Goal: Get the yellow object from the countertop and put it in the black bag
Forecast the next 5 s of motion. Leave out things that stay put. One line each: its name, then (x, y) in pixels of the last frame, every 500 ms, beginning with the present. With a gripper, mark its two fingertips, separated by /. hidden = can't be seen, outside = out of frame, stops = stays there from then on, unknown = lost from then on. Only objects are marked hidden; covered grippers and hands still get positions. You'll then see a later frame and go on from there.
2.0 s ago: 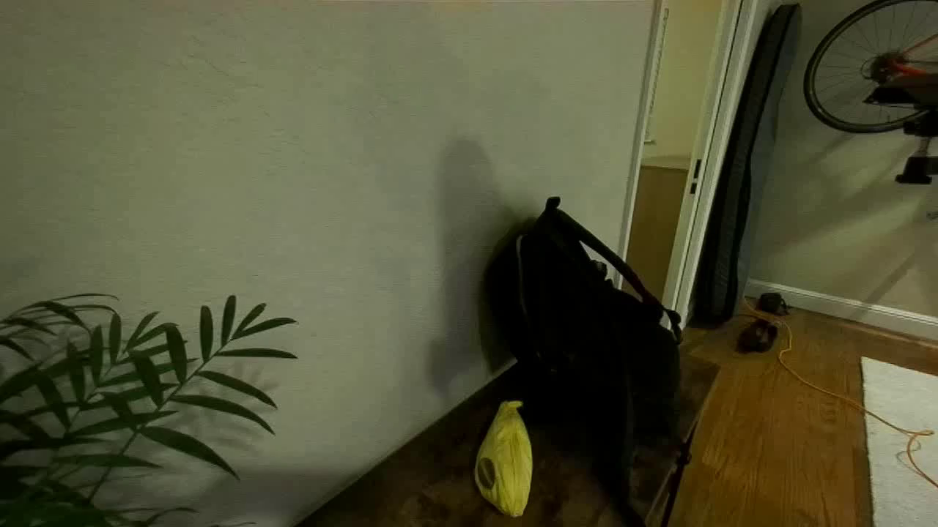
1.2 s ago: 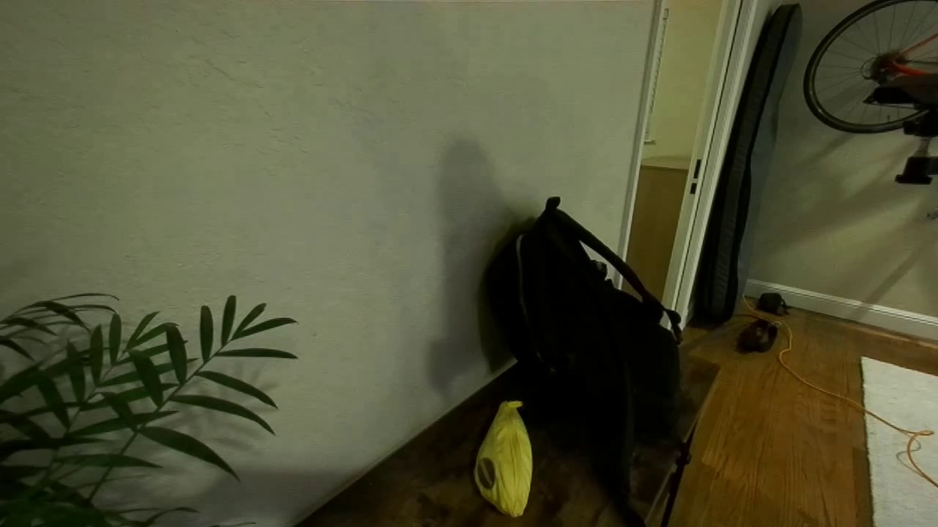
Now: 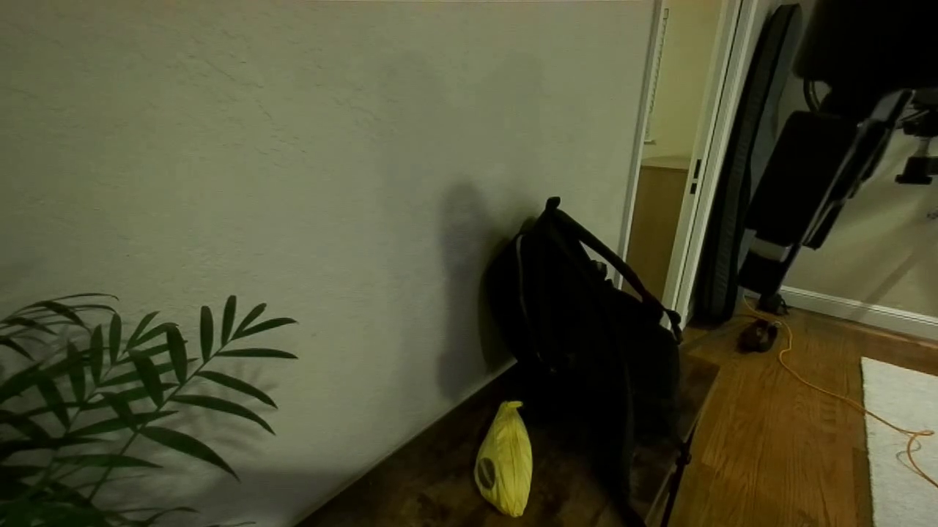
gripper: (795, 240)/(752, 281) (752, 312)/(707, 355) (687, 354)/(634, 384) (629, 356)/(569, 371) (577, 371)/(516, 384) (579, 370)/(519, 383) (585, 386)/(529, 398) (571, 402)/(515, 407) (557, 419)/(504, 419) (544, 426)/(492, 424) (533, 448)/(480, 448)

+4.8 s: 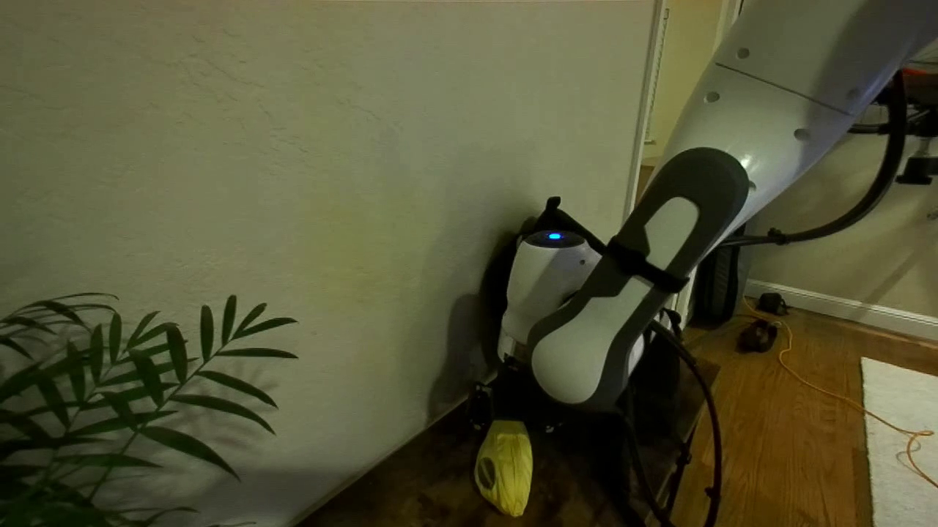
yellow plastic pouch: (504, 461) (504, 464) (506, 464) (503, 459) (501, 453) (498, 447) (500, 398) (505, 342) (523, 315) (540, 288) (553, 274)
gripper: (536, 438)/(483, 437) (537, 454)/(485, 457) (534, 448)/(489, 452) (519, 447)/(493, 449) (511, 445)/(496, 447) (501, 434)/(493, 436) (498, 390)/(490, 392) (503, 328)/(495, 331) (521, 282)/(514, 284) (539, 268)/(531, 270) (562, 253)/(554, 255)

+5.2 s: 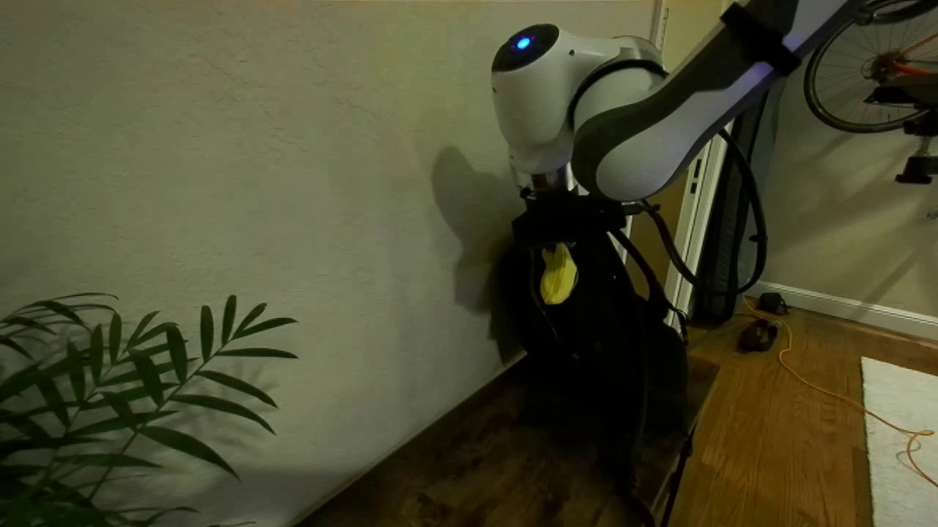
yellow plastic pouch: (557, 272) (572, 274) (573, 297) (570, 310) hidden hidden hidden hidden hidden hidden hidden
black backpack: (598, 343) (609, 344) (616, 348) (615, 350) (614, 350) (611, 349) (603, 350) (593, 356) stops
gripper: (565, 253)/(557, 255) (580, 251)/(573, 253) (581, 277)/(574, 278) (574, 285)/(568, 287) (573, 286)/(562, 290) (568, 270)/(537, 282) (552, 262)/(508, 278) (526, 272)/(482, 292) (498, 289)/(460, 311) (465, 297)/(427, 318) (477, 322)/(435, 347)

